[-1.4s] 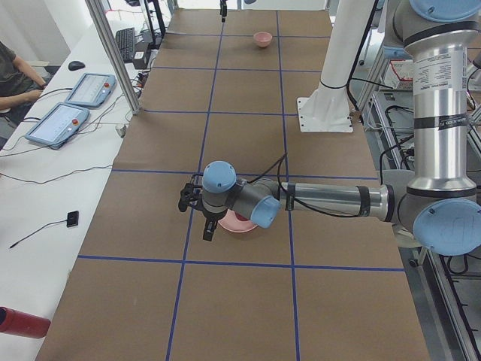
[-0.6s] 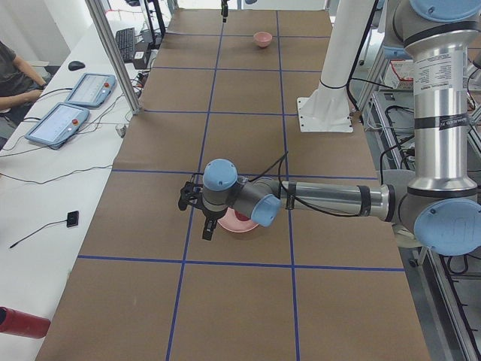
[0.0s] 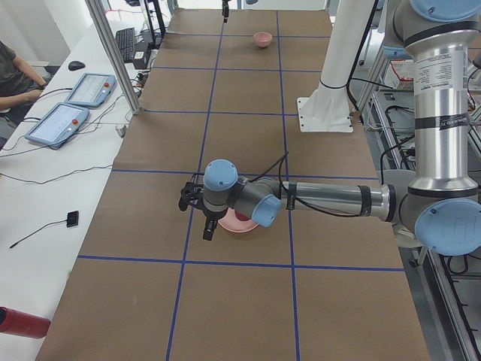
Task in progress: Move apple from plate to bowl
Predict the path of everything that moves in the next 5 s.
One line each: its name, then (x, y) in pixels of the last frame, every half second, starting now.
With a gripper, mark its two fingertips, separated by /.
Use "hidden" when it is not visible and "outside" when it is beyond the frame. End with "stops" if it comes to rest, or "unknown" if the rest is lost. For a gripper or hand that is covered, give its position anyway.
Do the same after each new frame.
pink bowl: (262, 39) (262, 39) (262, 39) (262, 39) (262, 39) (262, 39) (262, 39) (262, 39) (262, 39) (259, 40) (249, 41)
robot's right gripper: (225, 22)/(223, 15) (227, 22)/(226, 16) (229, 22)/(228, 16) (239, 22)/(239, 15) (251, 27)/(251, 21) (254, 32)/(254, 26) (255, 34)/(255, 27) (258, 35)/(257, 29) (260, 37)/(259, 31) (261, 38)/(261, 34) (260, 37)/(260, 36)

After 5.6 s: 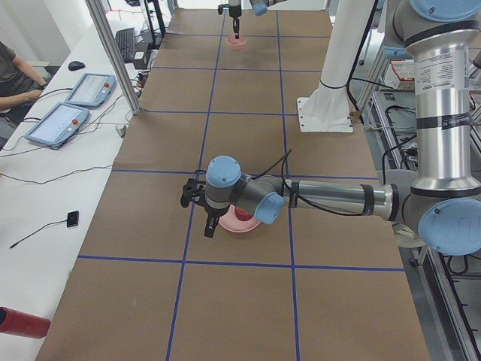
pink bowl: (236, 43) (218, 63) (209, 81) (207, 97) (206, 104) stops
robot's left gripper: (210, 232)/(217, 209) (209, 230)/(216, 207) (209, 230)/(217, 207) (209, 232)/(217, 209) (209, 232)/(216, 209) (206, 228)/(213, 205) (207, 209)/(211, 188) (227, 212)/(229, 192) (238, 214)/(239, 196) (241, 217)/(242, 198) (245, 218)/(246, 199)
robot's right gripper: (237, 38)/(237, 38) (221, 52)/(221, 52) (206, 82)/(207, 82) (209, 97)/(209, 97) (211, 99)/(212, 98) (207, 94)/(212, 89) (208, 52)/(214, 49) (236, 25)/(237, 21) (243, 21)/(243, 16) stops

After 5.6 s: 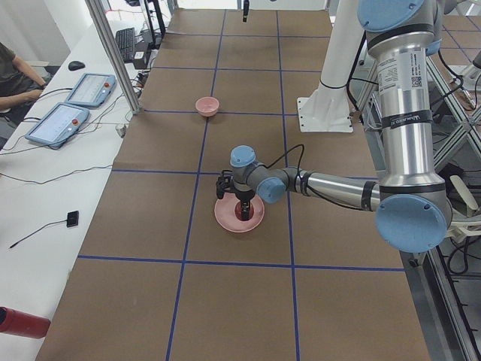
red apple: (243, 211) (245, 198) (234, 153) (224, 129) (214, 114) (204, 100) (202, 98) (203, 103) stops
robot's left gripper: (246, 220)/(247, 202) (246, 208)/(248, 192) (238, 162)/(239, 147) (224, 118)/(223, 105) (206, 95)/(205, 85) (203, 97)/(201, 88) (206, 104)/(204, 95) (206, 108)/(205, 99) (207, 109)/(205, 99) (209, 109)/(207, 97) (215, 133)/(217, 119)

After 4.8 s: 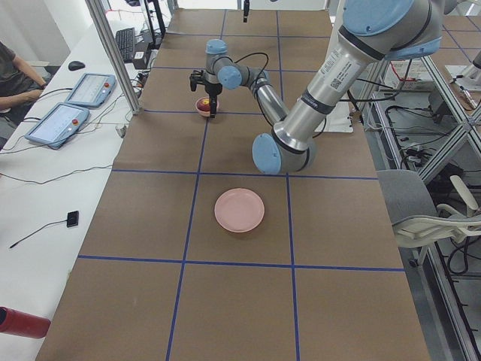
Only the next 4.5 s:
robot's left gripper: (212, 118)/(212, 106) (213, 156)/(217, 141) (208, 207)/(217, 187) (204, 221)/(214, 201) (203, 225)/(213, 204) (205, 225)/(214, 203) (206, 223)/(215, 202) (205, 221)/(215, 200) (206, 219)/(216, 197) (206, 217)/(216, 196)

